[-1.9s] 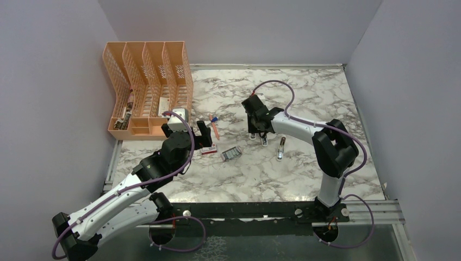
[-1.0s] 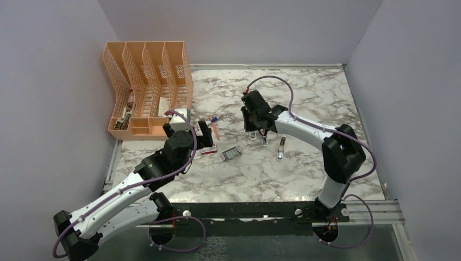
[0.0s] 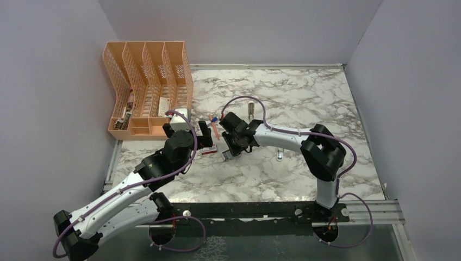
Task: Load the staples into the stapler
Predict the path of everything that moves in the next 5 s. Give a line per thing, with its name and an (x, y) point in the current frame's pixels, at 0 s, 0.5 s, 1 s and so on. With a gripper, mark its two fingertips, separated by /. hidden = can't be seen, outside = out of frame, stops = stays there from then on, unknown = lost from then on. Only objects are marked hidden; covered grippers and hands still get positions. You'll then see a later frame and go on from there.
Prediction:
robot's right gripper: (232, 153)/(235, 151) (231, 153)/(235, 151) (232, 152)/(234, 151) (236, 150)/(238, 150) (250, 166)/(252, 166) (248, 167)/(252, 166) (248, 166)/(252, 166) (249, 166)/(253, 165) (250, 165)/(252, 165) (253, 160)/(255, 160) (259, 134)/(262, 134)

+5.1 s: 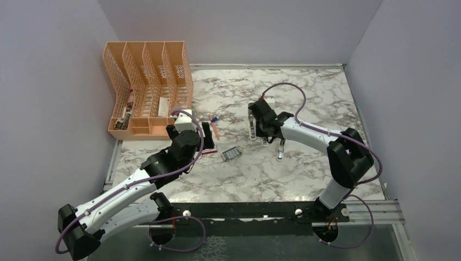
robot's right gripper: (260, 132)/(262, 132) (263, 135)/(266, 135) (263, 134)/(265, 133) (263, 134)/(265, 134) (263, 135)/(266, 135) (263, 136)/(265, 136) (263, 138)/(265, 137) (262, 138)/(266, 138) (259, 134)/(263, 133) (233, 149)/(235, 148) (223, 155)/(226, 153)

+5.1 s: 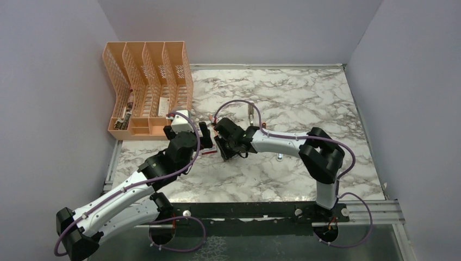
robot's right gripper: (222, 156)/(226, 153) (222, 157)/(227, 154) (221, 158)/(224, 156) (221, 157)/(225, 155) (223, 157)/(225, 156) (224, 154)/(224, 154) (224, 147)/(226, 146) (229, 143)/(231, 142) (239, 152)/(241, 151) (236, 156)/(239, 154) (224, 152)/(227, 150)

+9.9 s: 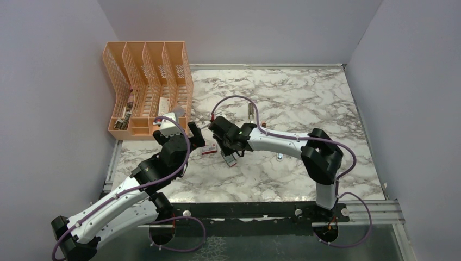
robot's right gripper: (224, 151)/(227, 149) (223, 155)/(228, 152) (222, 155)/(228, 151) (221, 154)/(226, 150) (220, 154)/(226, 151) (222, 153)/(225, 151) (221, 149)/(224, 147) (228, 154)/(231, 152) (230, 155)/(233, 153) (248, 167)/(251, 165) (243, 166)/(250, 162)

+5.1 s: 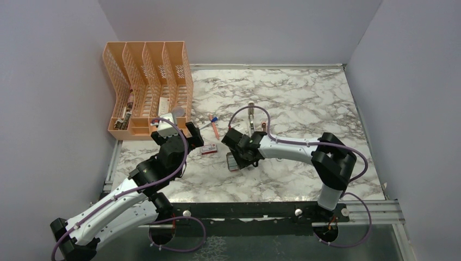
robot's right gripper: (242, 165)/(250, 161) (248, 164)/(253, 162) (252, 171)/(260, 168) (250, 170)/(256, 168) (249, 168)/(254, 167) (249, 166)/(251, 165) (264, 155)/(266, 155) (280, 148)/(283, 149) stops

